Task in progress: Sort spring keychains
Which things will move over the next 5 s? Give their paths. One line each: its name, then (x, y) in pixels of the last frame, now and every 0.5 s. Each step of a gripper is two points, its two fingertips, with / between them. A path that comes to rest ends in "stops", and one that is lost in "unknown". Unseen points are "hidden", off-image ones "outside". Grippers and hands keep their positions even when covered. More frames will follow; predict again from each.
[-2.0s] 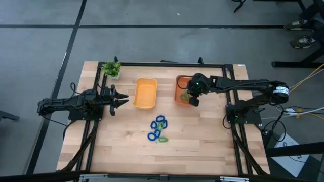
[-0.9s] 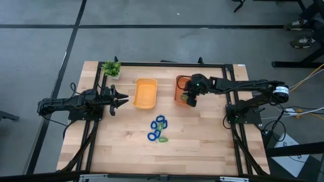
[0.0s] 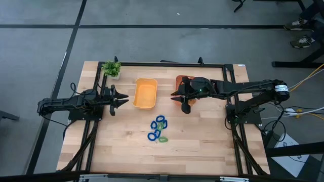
robot's right gripper: (171, 98)/(171, 94) (165, 102)/(165, 99) (163, 116)/(163, 112) (165, 124)/(165, 121) (166, 125)/(166, 124) (166, 123)/(167, 121) (162, 129)/(164, 122) (166, 139)/(163, 131) (163, 137)/(158, 129) (164, 130)/(160, 124) (161, 129)/(157, 122)

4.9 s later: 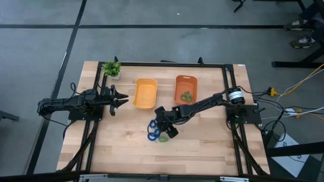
green spring keychain: hidden hidden hidden hidden hidden hidden hidden (167, 109) (175, 104) hidden hidden
robot's right gripper: (161, 129)/(157, 122) (161, 129)/(158, 124) (160, 128)/(159, 126) (157, 129)/(156, 128) (158, 126)/(158, 126) (162, 119)/(161, 118) (163, 115)/(163, 114) (167, 112)/(167, 112) (175, 108)/(175, 107) (181, 95)/(181, 94) (190, 84)/(191, 83)

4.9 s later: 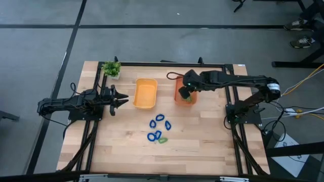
robot's right gripper: (187, 85)/(187, 84) (191, 83)/(191, 83) (188, 87)/(189, 87) (186, 90)/(188, 88) (185, 90)/(187, 88) (184, 92)/(186, 90) (180, 98)/(182, 95) (173, 114)/(174, 110) (171, 128)/(171, 124) (171, 131)/(171, 127) (169, 142)/(168, 138)

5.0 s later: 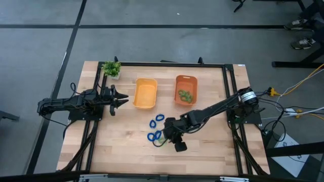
green spring keychain: (163, 140) (163, 140) (163, 140) (163, 140) (163, 140) (164, 139) hidden hidden hidden hidden (188, 92)
robot's right gripper: (169, 142)/(168, 138) (164, 141)/(163, 138) (163, 140)/(162, 136) (163, 141)/(162, 137) (163, 139)/(163, 138) (166, 138)/(165, 137) (167, 135)/(167, 135) (170, 131)/(170, 130) (176, 125)/(176, 125) (183, 105)/(183, 105) (189, 90)/(189, 89)

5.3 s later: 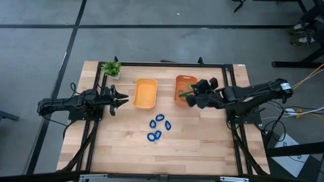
green spring keychain: (190, 86) (192, 82) (192, 81) (190, 82) hidden hidden hidden hidden hidden (187, 94) (187, 94)
robot's right gripper: (192, 85)/(192, 85) (196, 81)/(196, 80) (194, 80)/(195, 80) (190, 84)/(190, 83) (187, 88)/(187, 88) (185, 92)/(185, 91) (183, 92)/(185, 91) (182, 93)/(185, 91) (182, 94)/(186, 90) (184, 93)/(188, 88) (188, 103)/(189, 100)

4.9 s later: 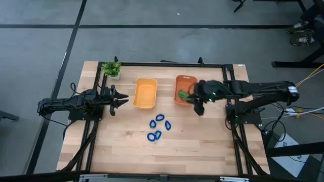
robot's right gripper: (186, 100)/(187, 96) (197, 115)/(197, 115) (205, 123)/(205, 123) (213, 126)/(213, 126) (212, 126)/(212, 126) (209, 123)/(209, 123) (208, 121)/(208, 121) (209, 117)/(209, 117) (210, 115)/(210, 115) (203, 107)/(203, 107) (203, 106)/(203, 106)

